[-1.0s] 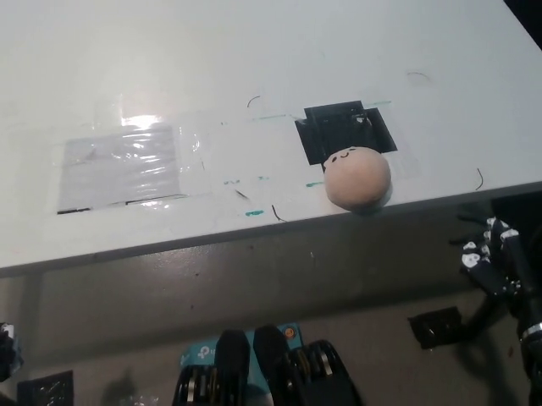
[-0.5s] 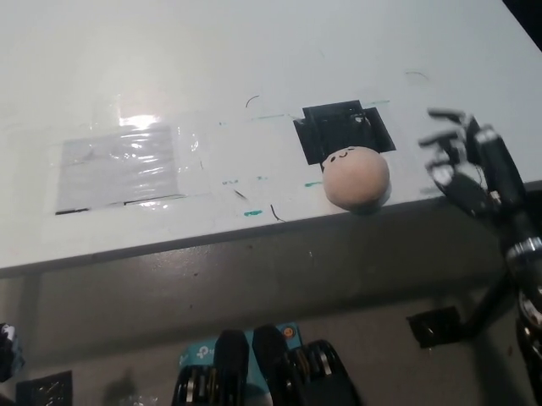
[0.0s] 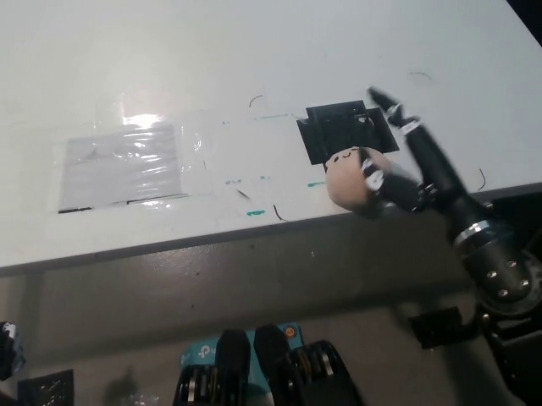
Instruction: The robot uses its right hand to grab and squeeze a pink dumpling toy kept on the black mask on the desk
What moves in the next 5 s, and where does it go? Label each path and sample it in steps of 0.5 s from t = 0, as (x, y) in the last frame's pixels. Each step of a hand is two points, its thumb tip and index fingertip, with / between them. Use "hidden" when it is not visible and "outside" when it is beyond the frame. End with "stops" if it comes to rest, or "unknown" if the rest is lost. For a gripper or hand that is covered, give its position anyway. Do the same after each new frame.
pink dumpling toy: (357, 178) (358, 177) (360, 162) (356, 164) (354, 166) (357, 169) (364, 138) (363, 131) (369, 145) (376, 152) (375, 155)
right robot hand: (362, 149)/(369, 89) (329, 195)/(333, 133) (328, 159)/(335, 107) (324, 163)/(322, 120) (323, 163)/(321, 135) (327, 161)/(331, 147) (345, 113)/(340, 111) (348, 101)/(339, 103) (347, 122)/(348, 115) (347, 141)/(350, 105) (334, 167)/(343, 103)
left robot hand: (14, 342)/(3, 324) (14, 338)/(4, 321) (13, 337)/(3, 320) (11, 325)/(2, 308) (11, 318)/(2, 300) stops

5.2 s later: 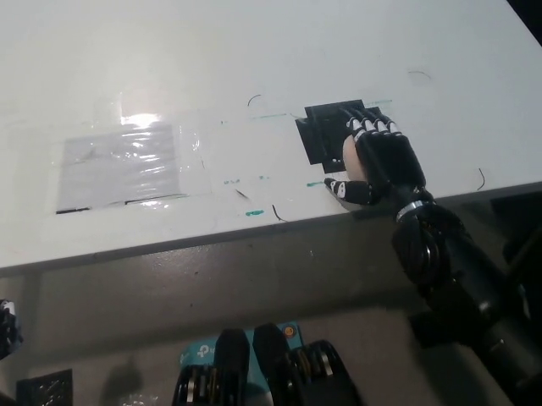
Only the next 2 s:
right robot hand: (325, 181)/(340, 108) (336, 167)/(342, 91) (406, 171)/(414, 115) (465, 220)/(469, 177) (467, 241)/(475, 197)

